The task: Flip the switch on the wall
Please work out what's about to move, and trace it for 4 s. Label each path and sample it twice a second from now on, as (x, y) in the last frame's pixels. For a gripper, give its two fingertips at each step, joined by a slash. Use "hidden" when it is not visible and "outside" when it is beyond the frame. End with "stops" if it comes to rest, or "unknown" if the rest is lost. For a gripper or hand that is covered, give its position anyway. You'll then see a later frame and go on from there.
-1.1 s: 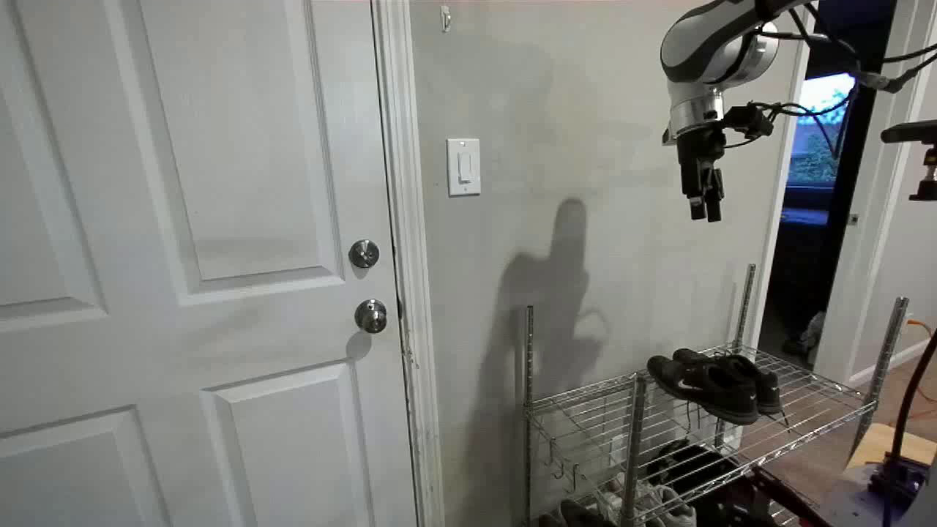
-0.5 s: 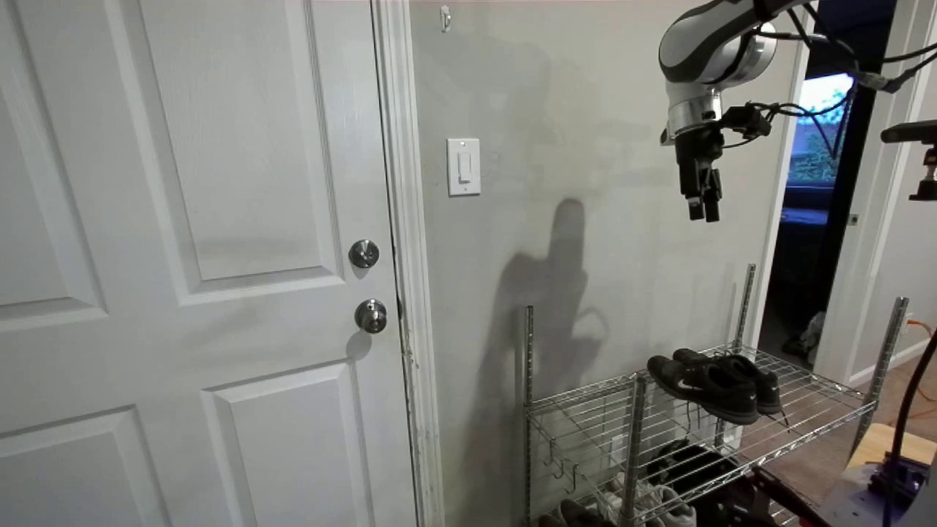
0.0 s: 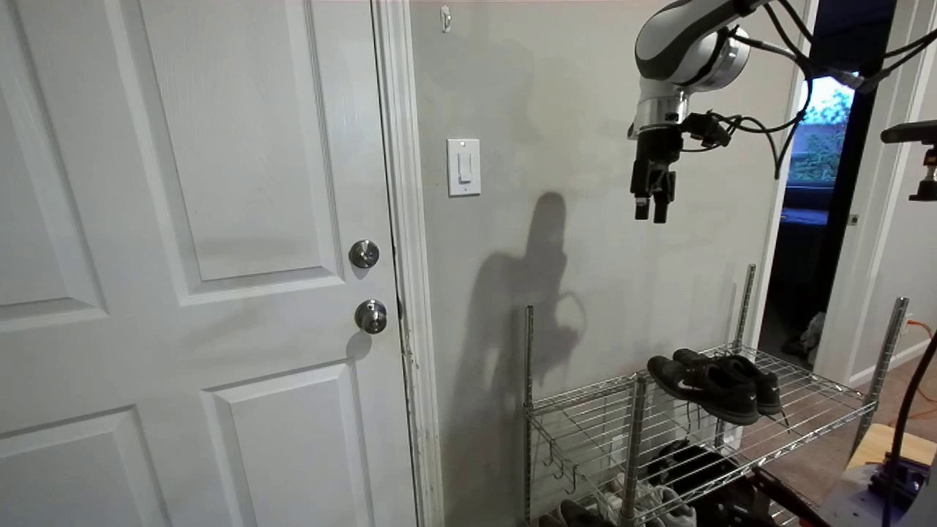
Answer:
black robot gripper: (641, 218)/(659, 222) (600, 214)/(617, 216) (559, 209)/(575, 209) (534, 205)/(545, 205) (530, 201)/(534, 203) (508, 195)/(510, 196) (488, 187)/(491, 189) (478, 183)/(481, 184) (468, 179)/(471, 180)

